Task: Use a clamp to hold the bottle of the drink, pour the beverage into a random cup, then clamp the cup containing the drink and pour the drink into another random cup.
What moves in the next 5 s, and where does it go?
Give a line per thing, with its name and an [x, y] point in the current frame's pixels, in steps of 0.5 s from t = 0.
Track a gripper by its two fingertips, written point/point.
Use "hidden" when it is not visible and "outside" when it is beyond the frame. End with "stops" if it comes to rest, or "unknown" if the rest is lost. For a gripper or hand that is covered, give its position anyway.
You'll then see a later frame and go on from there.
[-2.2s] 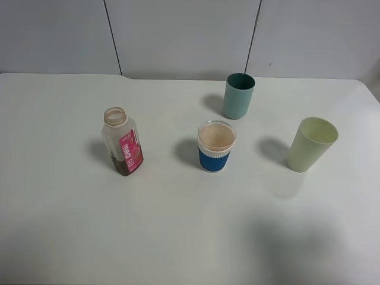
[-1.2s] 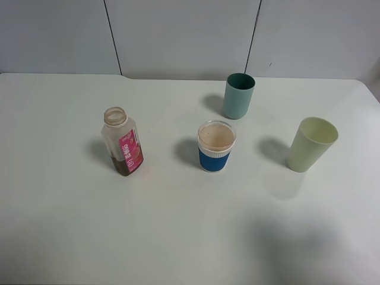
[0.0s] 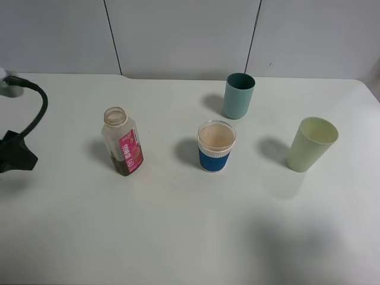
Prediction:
clear drink bottle with pink label: [122, 142] [122, 142] [122, 142] [122, 142] [122, 142] [122, 142] [122, 142] [123, 141] [119, 134] [104, 119] [92, 91]
left gripper: [37, 159]/[9, 132] [70, 165]/[34, 140] [102, 171]/[59, 149] [122, 167]/[81, 148] [136, 164]/[97, 147] [147, 161]/[106, 145] [152, 155]/[110, 141] [147, 150]/[111, 139] [137, 141]/[107, 133] [123, 128]/[92, 120] [110, 102]/[78, 89]

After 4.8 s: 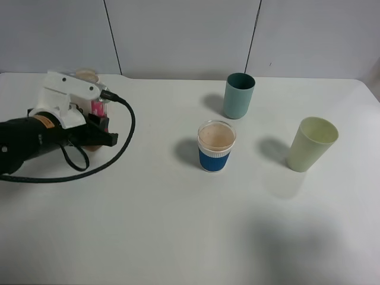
clear drink bottle with pink label: [91, 109] [96, 71] [117, 68] [149, 84] [159, 96] [170, 108] [175, 110] [177, 105] [177, 102] [177, 99] [177, 97]
left gripper: [109, 119]/[78, 111] [113, 84]/[83, 65] [129, 85]/[104, 57] [158, 103]/[136, 69] [163, 114]/[150, 80] [169, 125]/[165, 92] [171, 126]/[173, 93] [171, 122]/[177, 90] [170, 119]/[178, 87] [170, 116]/[180, 85] [169, 114]/[180, 84]

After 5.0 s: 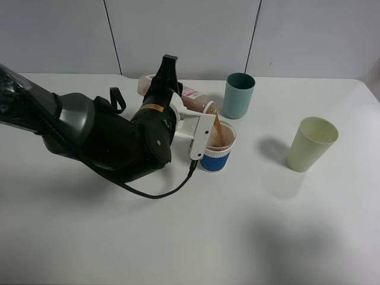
clear drink bottle with pink label: [177, 97] [175, 94] [173, 91] [176, 88] [182, 84] [187, 80] [194, 77] [195, 84] [196, 85] [165, 59] [107, 58]
left gripper: [169, 114]/[180, 84] [167, 111]/[179, 82] [166, 108]/[179, 80] [167, 105]/[183, 78] [171, 100]/[189, 75] [175, 95]/[196, 72] [182, 92]/[203, 70] [185, 98]/[200, 71] [189, 104]/[190, 65] [171, 81]/[143, 54] [126, 74]/[92, 63]

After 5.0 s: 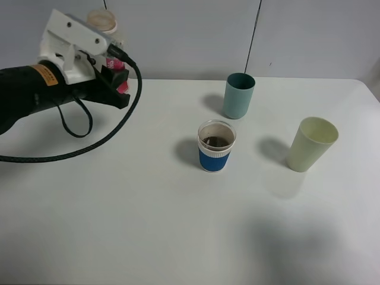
clear drink bottle with pink label: [109, 55] [86, 85] [75, 108] [83, 122] [88, 130] stops
left gripper: [128, 72]/[94, 61] [106, 96]/[72, 88] [95, 116]/[62, 109] [102, 130]/[70, 121] [107, 138]/[75, 129] [106, 139]/[71, 127] [103, 139]/[65, 121] [85, 124]/[45, 106] [40, 79]/[3, 74] outside outside

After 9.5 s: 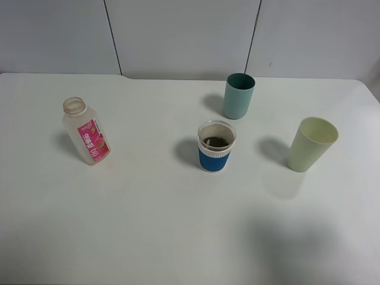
right gripper: outside outside [275, 71]/[315, 52] [231, 89]/[278, 64] [211, 103]/[257, 77] [224, 145]/[267, 122] [234, 165]/[276, 142] [233, 177]/[273, 153] [224, 177]/[263, 153] [216, 169]/[252, 145] [207, 162]/[242, 139]

